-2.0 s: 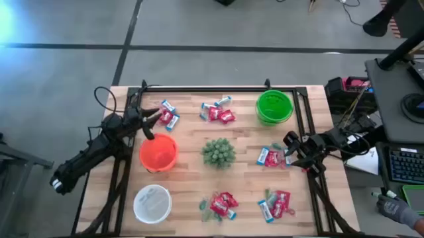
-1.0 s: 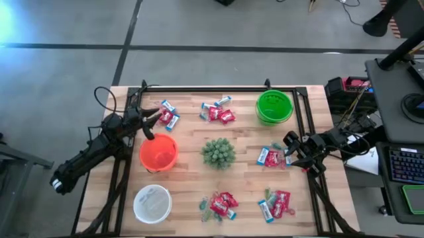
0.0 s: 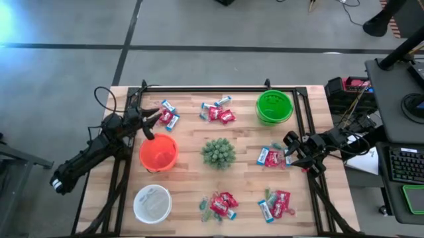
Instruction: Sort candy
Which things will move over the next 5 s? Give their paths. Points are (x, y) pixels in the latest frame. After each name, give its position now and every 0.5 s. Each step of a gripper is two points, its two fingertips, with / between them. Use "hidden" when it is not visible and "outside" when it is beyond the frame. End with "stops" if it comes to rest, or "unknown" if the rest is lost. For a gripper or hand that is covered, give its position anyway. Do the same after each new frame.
robot's left gripper: (160, 110)/(162, 114) (160, 111)/(162, 114) (160, 110)/(162, 114) (160, 110)/(162, 114) (160, 109)/(162, 113) (160, 109)/(162, 113) (160, 109)/(162, 113) (160, 109)/(162, 112) (159, 106)/(162, 109) (161, 107)/(164, 110) (158, 101)/(160, 104)

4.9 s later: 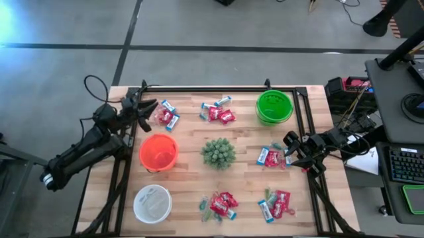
robot's left gripper: (158, 101)/(160, 104) (156, 98)/(157, 100) (156, 91)/(157, 93) (157, 92)/(158, 93) (157, 92)/(158, 94) (155, 90)/(157, 93) (149, 86)/(153, 89) (155, 82)/(158, 87) (172, 76)/(174, 81) (185, 80)/(186, 85) (190, 80)/(191, 86)
robot's right gripper: (285, 167)/(280, 160) (285, 167)/(280, 160) (286, 167)/(280, 160) (284, 158)/(279, 151) (282, 154)/(278, 147) (278, 143)/(275, 137) (268, 140)/(267, 127) (255, 124)/(260, 113) (252, 111)/(261, 104) (251, 110)/(261, 104) (252, 103)/(263, 98)

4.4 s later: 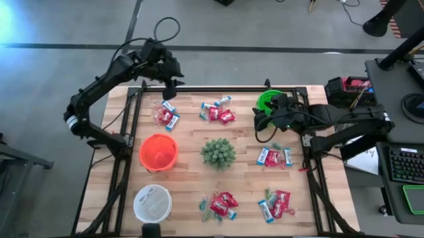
robot's left gripper: (184, 79)/(184, 85) (189, 81)/(190, 86) (201, 82)/(202, 87) (209, 96)/(210, 101) (211, 101)/(212, 106) (211, 102)/(213, 106) (213, 105)/(216, 109) (209, 106)/(213, 109) (210, 107)/(215, 110) (211, 109)/(215, 112) (209, 110)/(215, 114)
robot's right gripper: (252, 109)/(263, 103) (251, 105)/(262, 100) (255, 101)/(266, 95) (260, 103)/(271, 97) (260, 103)/(272, 98) (260, 104)/(271, 99) (259, 104)/(271, 99) (259, 105)/(270, 100) (259, 105)/(270, 101) (258, 107)/(269, 103) (258, 109)/(268, 103)

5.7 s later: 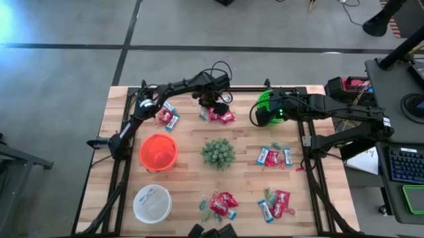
red candy packet: (215, 113) (214, 115) (212, 115) (215, 113) (214, 110) (207, 107) (200, 105) (182, 112) (165, 133) (158, 143) (161, 156)
robot's left gripper: (208, 110)/(215, 114) (209, 112)/(215, 116) (209, 115)/(212, 117) (211, 114)/(211, 114) (214, 111)/(214, 111) (205, 108)/(205, 108) (201, 103)/(201, 103) (180, 112)/(180, 112) (162, 135)/(162, 135) (154, 144)/(155, 146) (155, 141)/(156, 146)

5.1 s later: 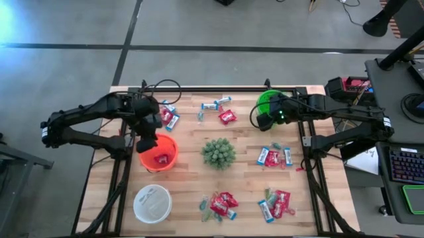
blue and white candy bar: (263, 156) (263, 156) (263, 156) (263, 156) (263, 156) (263, 156) (263, 156) (261, 155) (257, 138) (266, 118) (273, 105)
robot's left gripper: (156, 141)/(156, 146) (157, 139)/(156, 144) (154, 136)/(153, 142) (153, 136)/(152, 142) (153, 136)/(151, 142) (152, 136)/(151, 142) (152, 136)/(151, 142) (152, 136)/(151, 142) (153, 134)/(152, 140) (158, 133)/(159, 138) (159, 115)/(161, 120)
robot's right gripper: (258, 120)/(268, 115) (267, 129)/(279, 129) (260, 143)/(272, 143) (258, 152)/(270, 153) (257, 153)/(269, 156) (257, 154)/(268, 157) (259, 155)/(265, 157) (259, 155)/(259, 155) (255, 137)/(255, 138) (270, 110)/(271, 110) (275, 103)/(276, 103)

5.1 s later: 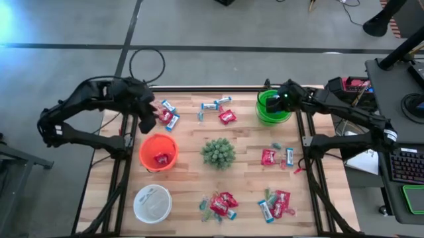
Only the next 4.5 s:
blue and white candy bar: (275, 102) (274, 105) (270, 114) stops
robot's left gripper: (156, 111)/(159, 117) (153, 104)/(156, 110) (151, 102)/(155, 107) (149, 98)/(153, 103) (143, 90)/(149, 97) (144, 91)/(149, 98) (144, 97)/(148, 104) (138, 99)/(141, 107) (134, 100)/(137, 108) (134, 100)/(137, 108)
robot's right gripper: (276, 103)/(276, 103) (275, 102)/(278, 102) (274, 96)/(279, 96) (266, 73)/(271, 72) (263, 69)/(267, 68) (253, 72)/(256, 71) (242, 94)/(243, 92) (229, 121)/(231, 119) (225, 154)/(227, 152) (226, 173)/(229, 171)

